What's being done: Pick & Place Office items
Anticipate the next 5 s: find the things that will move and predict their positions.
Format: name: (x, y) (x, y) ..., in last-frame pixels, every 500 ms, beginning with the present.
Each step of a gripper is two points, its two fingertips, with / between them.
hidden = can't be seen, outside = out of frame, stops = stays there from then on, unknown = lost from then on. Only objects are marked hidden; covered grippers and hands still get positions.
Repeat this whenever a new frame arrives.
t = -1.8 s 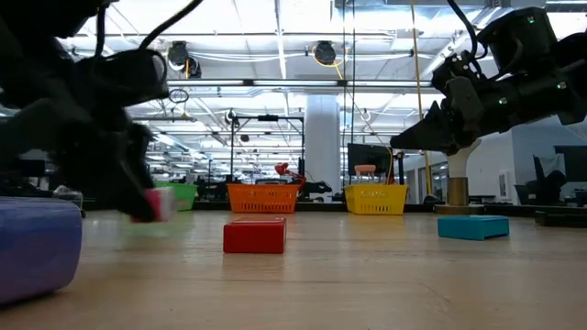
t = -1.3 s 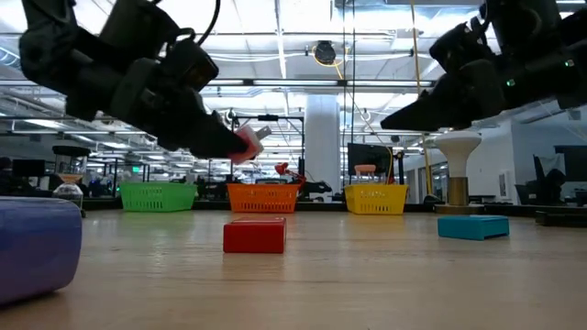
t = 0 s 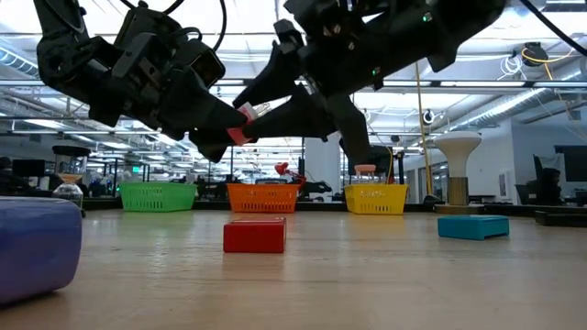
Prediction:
pink wall charger: (245, 124) (245, 119) (246, 120) (260, 135) (298, 184) (302, 204) stops
robot's left gripper: (255, 134)/(244, 120) (256, 127)/(244, 112) (255, 128)/(245, 113) (243, 136)/(234, 123) (236, 131)/(233, 127) (229, 128)/(226, 126) (226, 132)/(223, 130) (229, 132)/(228, 129) (265, 151)/(267, 148) (294, 182)/(299, 181) (307, 194)/(308, 199)
robot's right gripper: (241, 134)/(233, 109) (241, 136)/(235, 115) (239, 133)/(234, 118) (259, 145)/(256, 132) (299, 197)/(301, 194) (304, 212)/(307, 208) (300, 214)/(304, 208) (329, 165)/(330, 161) (379, 162)/(379, 162) stops

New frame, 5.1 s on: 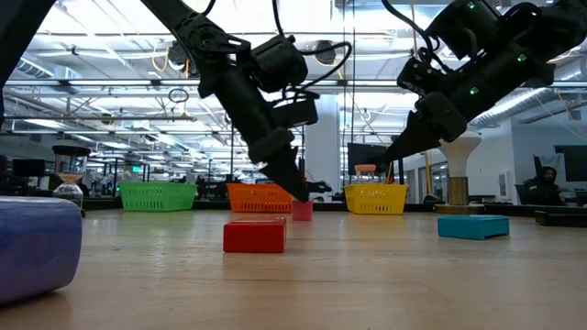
pink wall charger: (302, 208) (302, 207) (270, 162) hidden hidden hidden hidden hidden hidden hidden hidden
robot's left gripper: (306, 196)/(308, 200) (308, 209)/(310, 213) (289, 159)/(292, 159) (190, 149)/(197, 149) (156, 166)/(165, 166) (151, 190)/(161, 191) (152, 193)/(162, 194) (165, 195)/(175, 196) (164, 199)/(176, 200) (165, 198)/(179, 199) (168, 187)/(178, 189)

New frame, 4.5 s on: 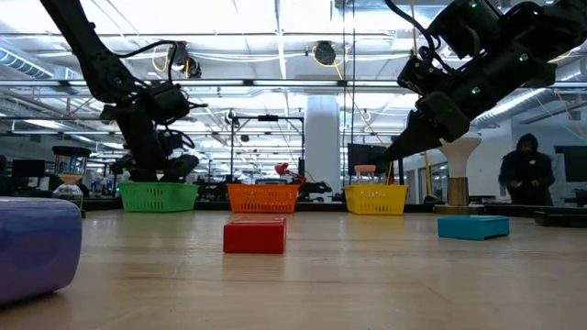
black flash drive: (564, 219) (564, 219) (564, 219) (564, 219) (564, 219) (564, 219) (564, 219) (564, 219) (564, 219) (564, 219) (482, 202)
robot's left gripper: (165, 198)/(179, 199) (168, 187)/(178, 189) (150, 175)/(151, 176) (157, 190)/(157, 190) (165, 187)/(165, 187) (169, 176)/(170, 176) (227, 140)/(228, 139) (240, 129)/(240, 128) (241, 131)/(240, 130) stops
robot's right gripper: (380, 158)/(380, 158) (380, 158)/(380, 158) (380, 158)/(380, 158) (380, 158)/(380, 158) (380, 158)/(380, 158) (380, 158)/(380, 158) (381, 159)/(381, 159) (407, 171)/(407, 171) (530, 184)/(526, 179) (574, 220)/(562, 209) (552, 224)/(549, 221)

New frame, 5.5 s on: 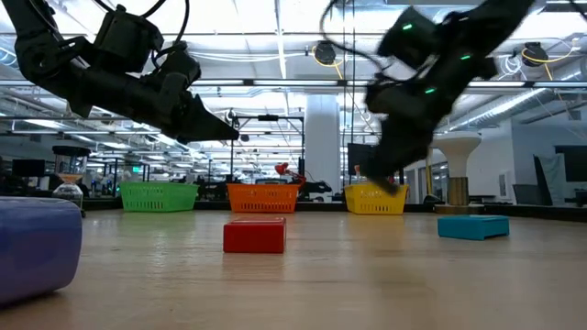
black flash drive: (380, 181) (296, 196) (275, 209) (271, 214) (271, 214) (271, 214) (271, 214) (271, 214) (265, 188) (250, 153) (254, 166)
robot's left gripper: (240, 134)/(240, 134) (239, 138)/(239, 137) (237, 142)/(237, 141) (235, 143)/(235, 142) (251, 151)/(251, 150) (271, 157)/(276, 155) (279, 195)/(289, 200) (268, 213)/(273, 218) (263, 201)/(266, 204) (235, 142)/(243, 142) (258, 172)/(265, 172)
robot's right gripper: (364, 177)/(369, 181) (275, 199)/(279, 197) (260, 200)/(267, 195) (296, 174)/(299, 171) (358, 151)/(359, 151) (377, 131)/(377, 131) (378, 133)/(378, 134) (378, 136)/(378, 136) stops

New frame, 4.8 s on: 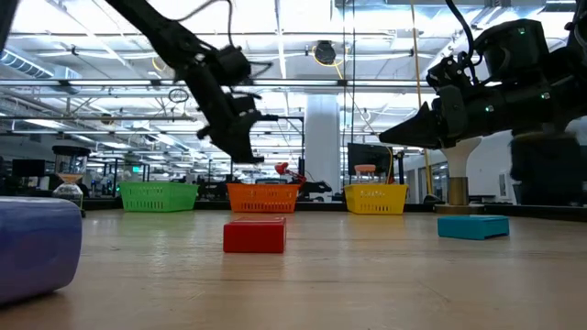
black flash drive: (248, 159) (265, 175) hidden hidden hidden hidden hidden hidden hidden hidden hidden
robot's left gripper: (244, 162)/(252, 161) (269, 175)/(273, 176) (272, 190)/(275, 191) (275, 191)/(278, 192) (274, 189)/(279, 192) (270, 144)/(272, 145) (271, 121)/(271, 121) (271, 96)/(270, 95) (267, 110)/(265, 110) (272, 156)/(271, 156) (273, 154)/(271, 154)
robot's right gripper: (378, 138)/(379, 138) (378, 138)/(379, 139) (378, 138)/(379, 139) (378, 138)/(379, 139) (378, 138)/(379, 139) (379, 139)/(379, 140) (379, 139)/(379, 140) (378, 138)/(379, 139) (378, 134)/(378, 135) (441, 169)/(440, 169) outside

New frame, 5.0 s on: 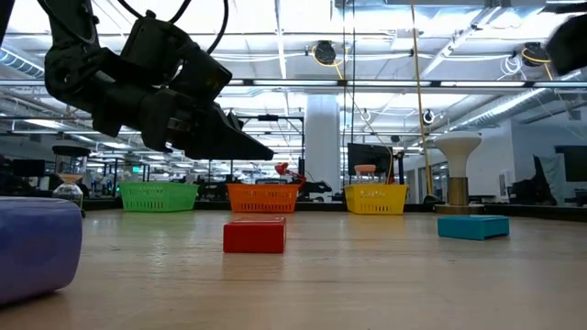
purple wall charger: hidden hidden hidden hidden (393, 179) (310, 206) (308, 208) (306, 210) (305, 211) (309, 199) (297, 160)
robot's left gripper: (273, 154)/(271, 154) (271, 158)/(269, 158) (271, 159)/(269, 159) (274, 164)/(273, 164) (270, 176)/(269, 176) (265, 185)/(265, 186) (264, 186)/(264, 186) (277, 173)/(278, 171) (301, 207)/(316, 211) (307, 210)/(312, 214) (299, 158)/(294, 149)
robot's right gripper: outside outside outside outside (399, 186)/(397, 188) (316, 218)/(315, 215) (304, 213)/(303, 208) (331, 152)/(331, 153) (359, 144)/(358, 148) (358, 143)/(356, 146) (330, 127)/(322, 115)

